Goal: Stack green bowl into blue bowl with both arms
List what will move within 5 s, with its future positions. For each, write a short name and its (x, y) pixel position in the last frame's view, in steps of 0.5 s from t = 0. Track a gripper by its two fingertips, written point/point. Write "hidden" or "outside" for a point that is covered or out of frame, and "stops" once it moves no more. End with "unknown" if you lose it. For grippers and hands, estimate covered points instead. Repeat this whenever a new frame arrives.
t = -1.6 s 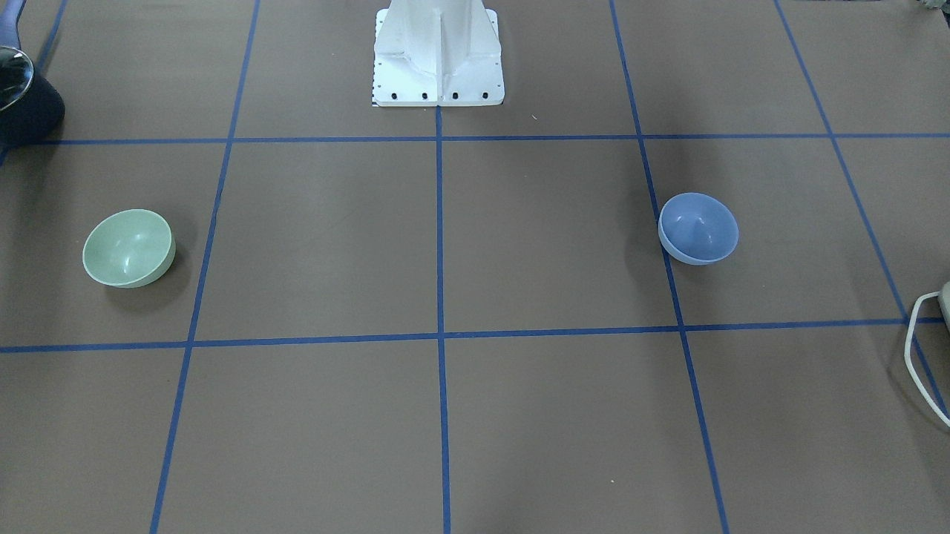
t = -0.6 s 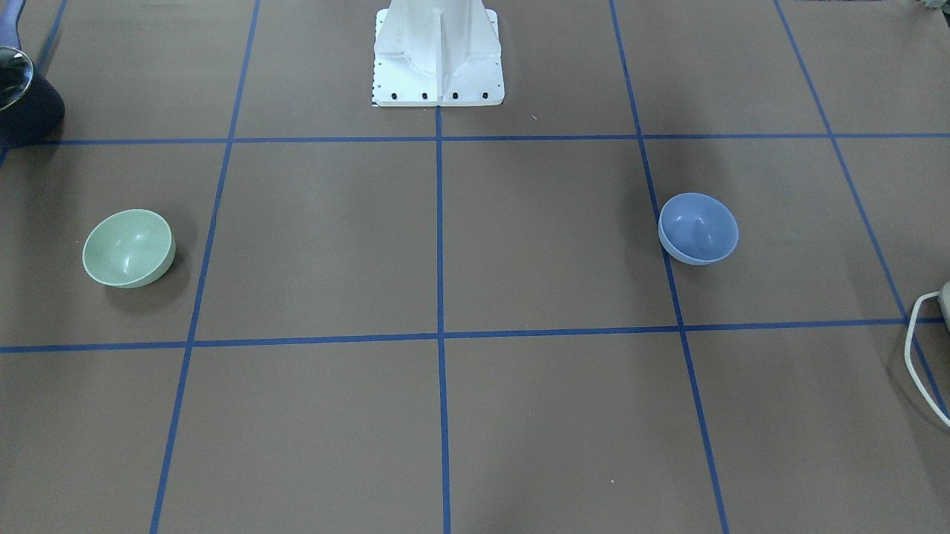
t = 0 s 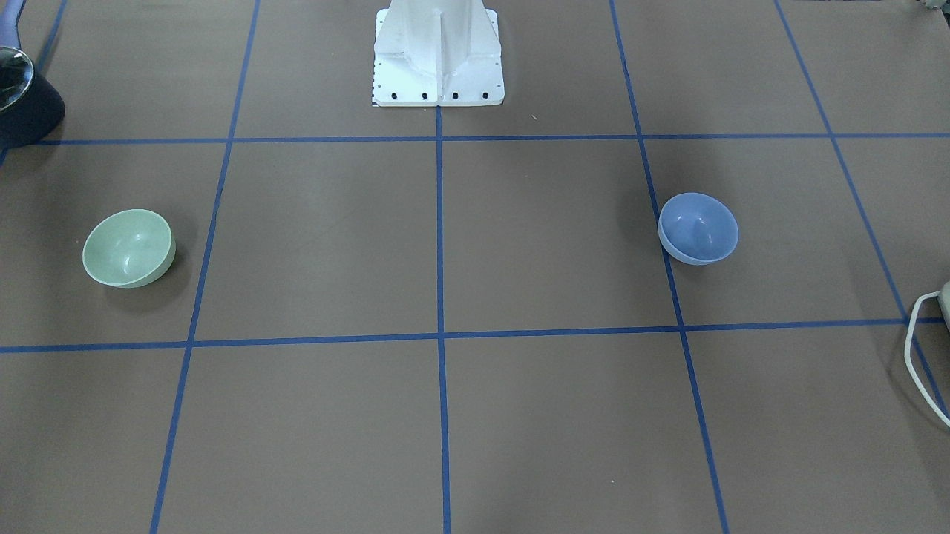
blue bowl: (698, 228) (698, 228) (698, 228) (698, 228) (665, 231) (607, 235) (551, 238) (500, 243) (448, 247) (433, 247) (432, 246)
robot's left gripper: outside (931, 235)/(874, 220) (814, 255)/(764, 239) (765, 267)/(721, 250) (727, 261)/(719, 258) (695, 251)/(693, 250) (569, 248)/(567, 248) (482, 253)/(480, 253) (471, 252)/(469, 252) (470, 251)/(467, 250) (495, 248)/(455, 242)

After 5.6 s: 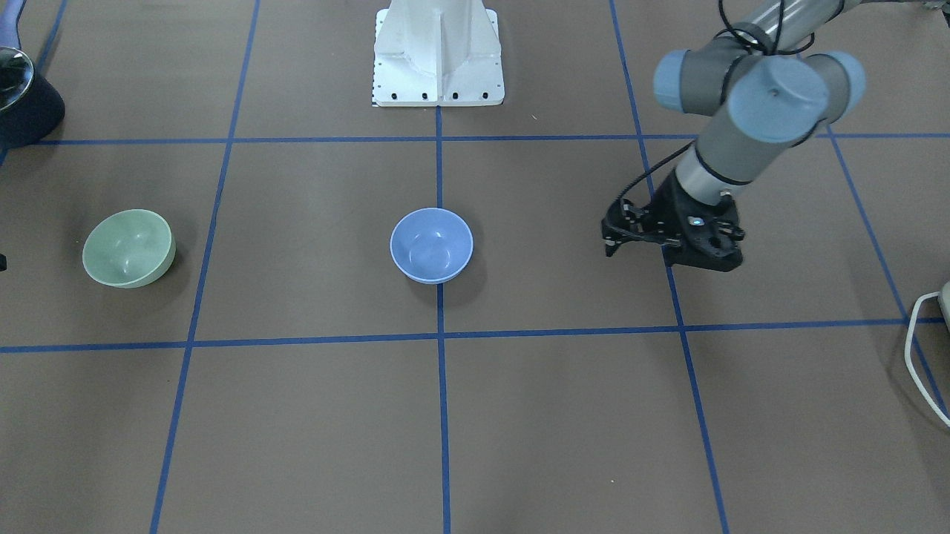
green bowl: (129, 248) (129, 248) (129, 248) (129, 248) (129, 248) (130, 247) (131, 246) (171, 258) (262, 252) (390, 234) (419, 233)
robot's left gripper: (673, 263)/(618, 253) (917, 259)/(850, 246) outside outside outside outside outside outside outside stops
robot's right gripper: (4, 266)/outside (47, 257)/outside (82, 249)/(19, 271) (96, 252)/(38, 272) (110, 258)/(64, 275) (107, 262)/(87, 270) (93, 263)/(91, 264) (120, 275)/(117, 276) (224, 269)/(221, 269) (358, 242)/(356, 242) (389, 235)/(387, 235)

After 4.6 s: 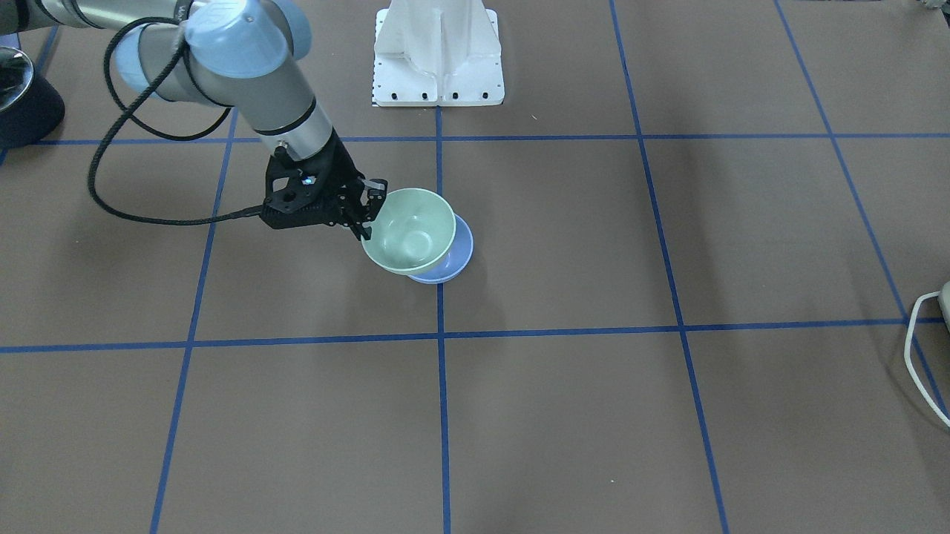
green bowl: (408, 231) (421, 233) (431, 235) stops
robot's right gripper: (368, 239)/(366, 239) (390, 236)/(388, 236) (391, 240)/(389, 241) (394, 241)/(392, 241) (395, 242)/(393, 243) (394, 244)/(392, 244) (397, 246)/(392, 246) (409, 247)/(372, 251) (330, 278)/(268, 287) (112, 306)/(39, 320) outside

